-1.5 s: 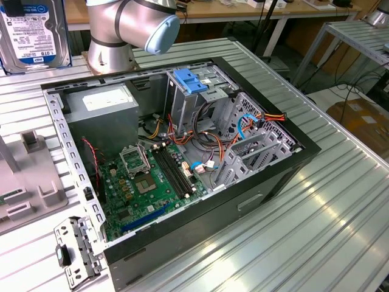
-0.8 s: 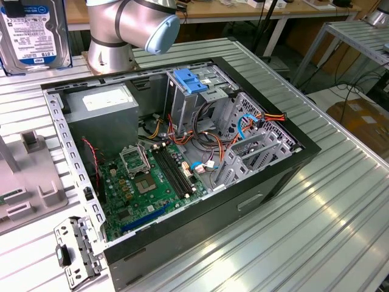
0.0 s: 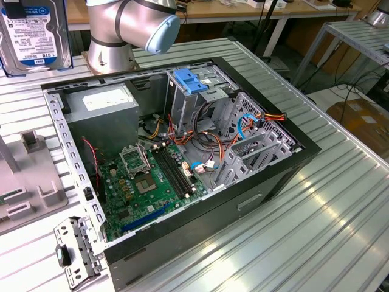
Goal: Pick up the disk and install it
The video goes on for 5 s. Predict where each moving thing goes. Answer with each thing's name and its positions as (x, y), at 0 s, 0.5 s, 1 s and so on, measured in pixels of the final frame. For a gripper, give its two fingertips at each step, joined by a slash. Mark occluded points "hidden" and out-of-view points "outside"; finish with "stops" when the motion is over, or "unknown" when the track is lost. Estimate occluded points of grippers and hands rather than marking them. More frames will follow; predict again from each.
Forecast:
hard disk in blue caddy: (33, 30) (33, 30) (33, 31) (34, 32) (34, 32) (34, 33) (35, 34) (36, 35) (36, 36) stops
gripper: (14, 9)/(18, 19) (14, 10)/(18, 20) (14, 10)/(18, 21) (15, 11)/(19, 21) (15, 12)/(19, 22) (16, 12)/(20, 23) (17, 13)/(21, 24) (18, 14)/(22, 25) (18, 16)/(23, 27) (19, 17)/(23, 28) (20, 18)/(24, 30)

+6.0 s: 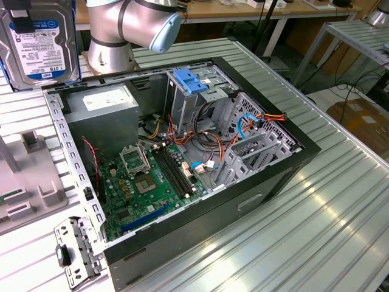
hard disk in blue caddy: (38, 41) (39, 43) (40, 45) (40, 46) (41, 48) (42, 50) (42, 51) (43, 53) (45, 56) (46, 60) (47, 63)
gripper: (21, 22)/(26, 33) (22, 23)/(26, 35) (23, 25)/(27, 37) (23, 27)/(28, 39) (24, 29)/(29, 41) (25, 31)/(30, 43) (26, 33)/(31, 45) (27, 35)/(32, 47) (28, 37)/(33, 49) (29, 39)/(34, 51) (32, 45)/(37, 58)

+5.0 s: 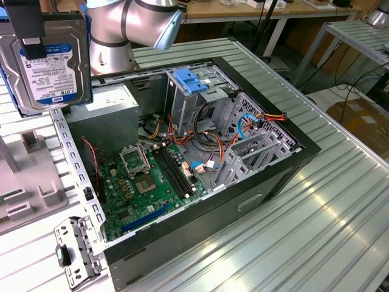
hard disk in blue caddy: (47, 63) (50, 70) (52, 75) (53, 78) (55, 80) (56, 82) (58, 84) (60, 87) (63, 90) (65, 93) (73, 94)
gripper: (32, 45)/(37, 58) (37, 56)/(42, 70) (38, 59)/(44, 73) (40, 62)/(46, 76) (41, 64)/(47, 78) (43, 66)/(49, 80) (45, 68)/(51, 83) (48, 70)/(54, 86) (50, 73)/(57, 88) (53, 76)/(60, 92) (62, 79)/(69, 94)

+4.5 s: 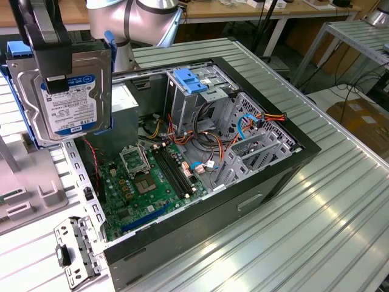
hard disk in blue caddy: (65, 93) (73, 94) (81, 96) (89, 98) (98, 99) (105, 102) (112, 105) (118, 108) (123, 111) (128, 113) (133, 115)
gripper: (53, 76)/(60, 92) (62, 79)/(69, 94) (71, 80)/(78, 95) (80, 82)/(87, 97) (90, 83)/(98, 98) (98, 86)/(106, 101) (104, 89)/(112, 104) (108, 92)/(117, 107) (114, 95)/(122, 110) (118, 96)/(127, 112) (123, 98)/(132, 113)

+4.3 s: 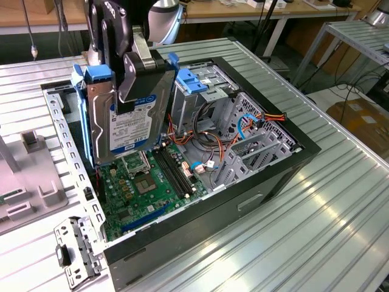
hard disk in blue caddy: (126, 113) (131, 114) (136, 115) (141, 117) (146, 118) (150, 119) (154, 120) (158, 121) (162, 123) (165, 125) (169, 127)
gripper: (116, 96)/(125, 111) (121, 97)/(130, 112) (127, 99)/(136, 114) (131, 100)/(141, 115) (138, 101)/(147, 116) (142, 102)/(151, 117) (146, 103)/(156, 118) (150, 104)/(160, 119) (154, 105)/(164, 121) (158, 108)/(169, 123) (162, 110)/(173, 125)

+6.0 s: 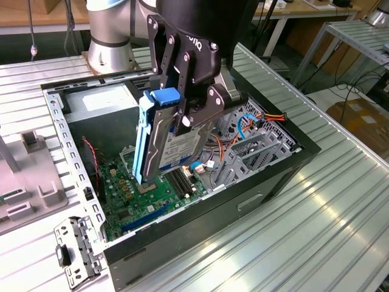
hard disk in blue caddy: (177, 132) (182, 134) (187, 135) (194, 137) (202, 138) (207, 139) (211, 139) (215, 139) (221, 139) (226, 139) (229, 139)
gripper: (171, 115)/(182, 131) (176, 117)/(187, 133) (181, 118)/(193, 134) (191, 119)/(202, 134) (198, 120)/(209, 135) (203, 121)/(215, 137) (207, 122)/(219, 137) (211, 121)/(223, 137) (217, 121)/(229, 137) (221, 121)/(233, 136) (225, 121)/(238, 136)

